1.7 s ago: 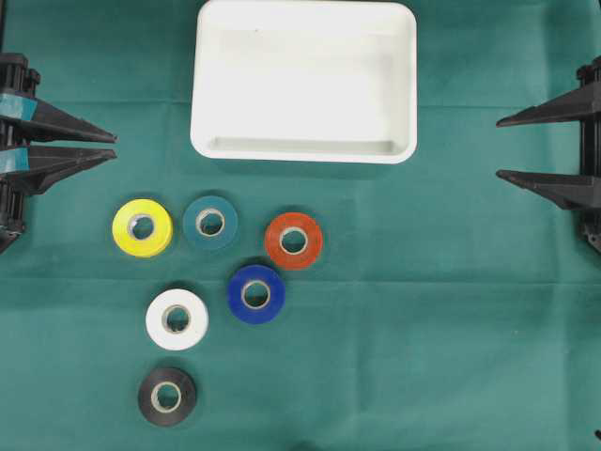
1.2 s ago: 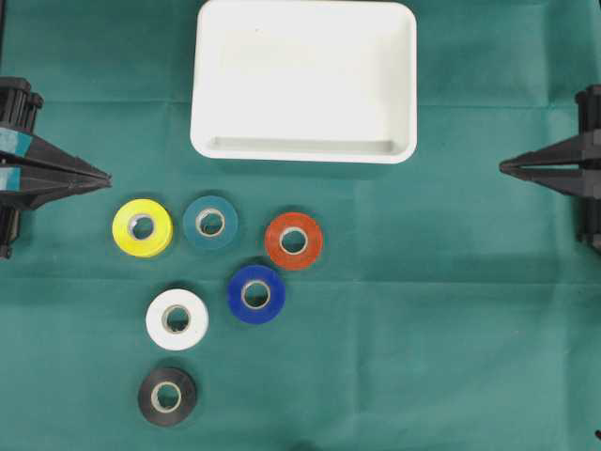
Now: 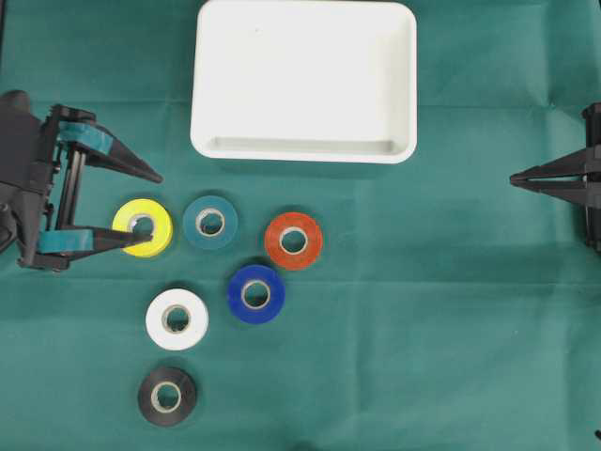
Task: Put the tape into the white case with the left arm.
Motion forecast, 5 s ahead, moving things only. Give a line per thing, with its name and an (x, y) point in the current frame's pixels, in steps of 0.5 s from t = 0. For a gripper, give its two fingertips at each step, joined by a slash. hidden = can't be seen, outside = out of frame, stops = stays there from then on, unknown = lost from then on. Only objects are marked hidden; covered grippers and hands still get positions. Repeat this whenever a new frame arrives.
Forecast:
white tape roll: (177, 319) (177, 319) (177, 319) (177, 319) (177, 319) (177, 319) (177, 319) (179, 322) (184, 330) (186, 304) (212, 217)
left gripper: (162, 179)/(153, 238) (163, 209)/(151, 265) (164, 238)/(148, 293) (173, 257)/(155, 311) (188, 269)/(168, 322) (196, 274)/(177, 329) (199, 275)/(176, 337) (190, 292)/(174, 326) (188, 299)/(174, 330) (188, 273)/(178, 303) (210, 183)/(211, 211)

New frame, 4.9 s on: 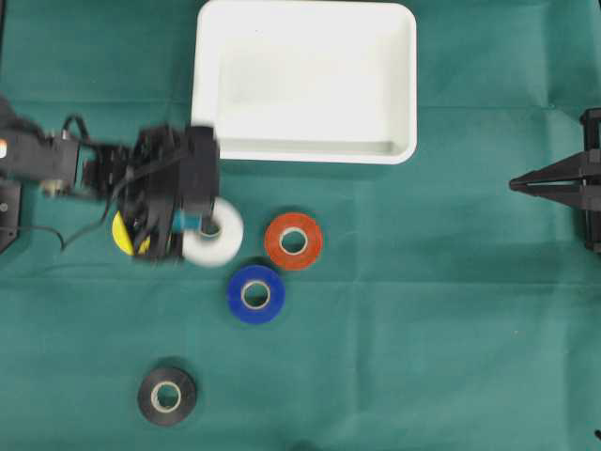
white tape roll: (209, 232) (221, 160) (231, 101) (237, 98) (246, 95) (243, 97) stops
left gripper: (208, 197)/(208, 225) (217, 128)/(223, 152) (224, 71)/(235, 92) (222, 68)/(235, 98) (217, 64)/(236, 109) (191, 80)/(207, 126) (158, 104)/(170, 152) (146, 144)/(150, 194) (144, 195)/(136, 247) (145, 206)/(135, 258) (174, 210)/(164, 264)

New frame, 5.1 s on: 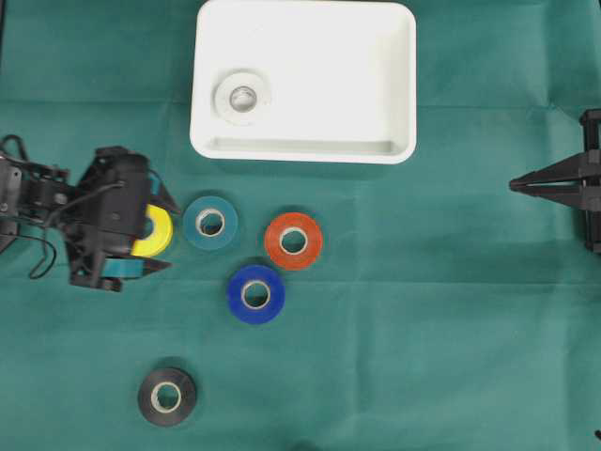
blue tape roll: (255, 294) (255, 294) (255, 294) (255, 294) (255, 294) (255, 293) (252, 290) (240, 295) (235, 290) (246, 253) (272, 183)
left gripper: (181, 211)/(172, 265) (221, 221)/(214, 277) (256, 230)/(249, 287) (270, 235)/(260, 294) (280, 239)/(267, 298) (283, 245)/(269, 296) (274, 262)/(266, 287) (263, 267)/(257, 294) (255, 261)/(251, 286) (260, 221)/(260, 245) (276, 148)/(282, 172)

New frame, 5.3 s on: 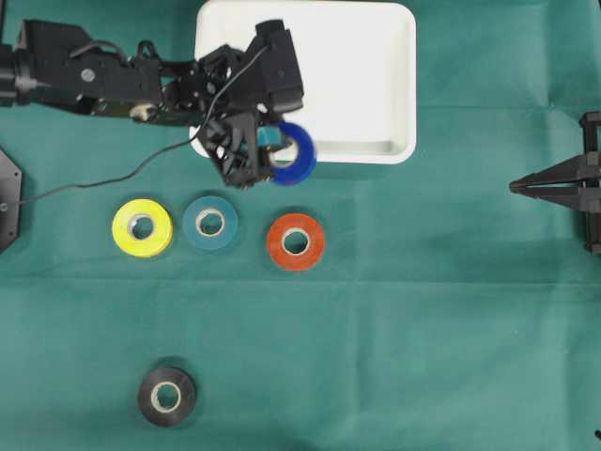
blue tape roll: (285, 153) (297, 116) (300, 112) (306, 115) stops
left gripper: (285, 118)/(293, 142) (296, 84)/(305, 104) (299, 81)/(308, 101) (295, 73)/(307, 111) (274, 74)/(288, 123) (213, 94)/(223, 144) (167, 113)/(174, 163) (138, 127)/(144, 177) (133, 155)/(133, 206) (128, 188)/(119, 239) (126, 202)/(113, 255)

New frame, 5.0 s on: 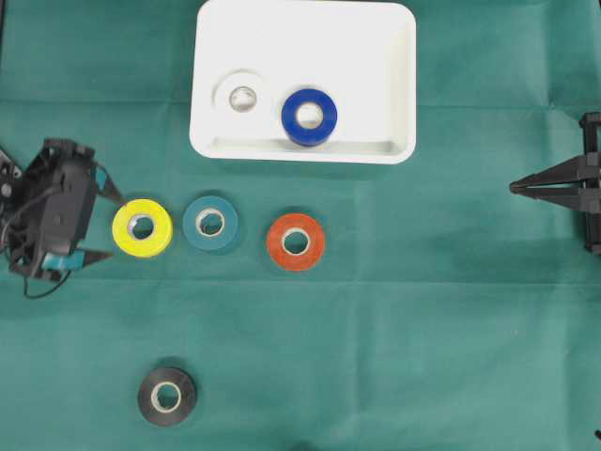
left gripper: (126, 202)/(113, 255) (117, 250)/(93, 297) (147, 277)/(120, 322) (171, 312)/(138, 364) (195, 347)/(157, 406) (200, 367)/(167, 417) (191, 378)/(171, 404) (186, 379)/(165, 405) (189, 358)/(169, 386) (215, 277)/(200, 308) (223, 173)/(218, 200)

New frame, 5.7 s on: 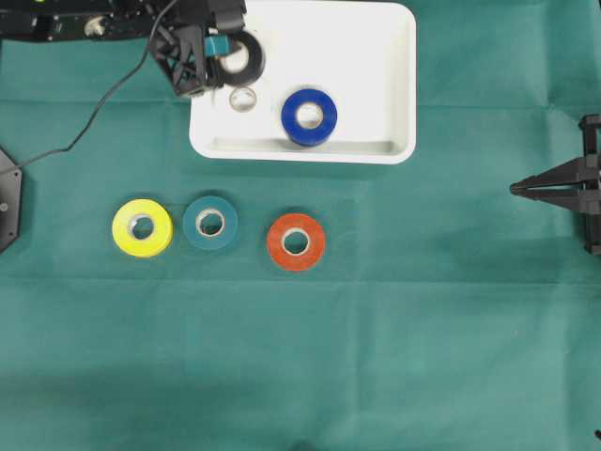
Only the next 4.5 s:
black tape roll: (235, 57) (234, 48) (246, 50) stops
left gripper: (234, 23)/(242, 46) (232, 16)/(242, 37) (228, 8)/(243, 50) (201, 20)/(218, 66) (150, 47)/(165, 97) (121, 93)/(130, 147) (122, 134)/(124, 190) (127, 160)/(123, 215) (135, 175)/(128, 232) (139, 186)/(130, 243)

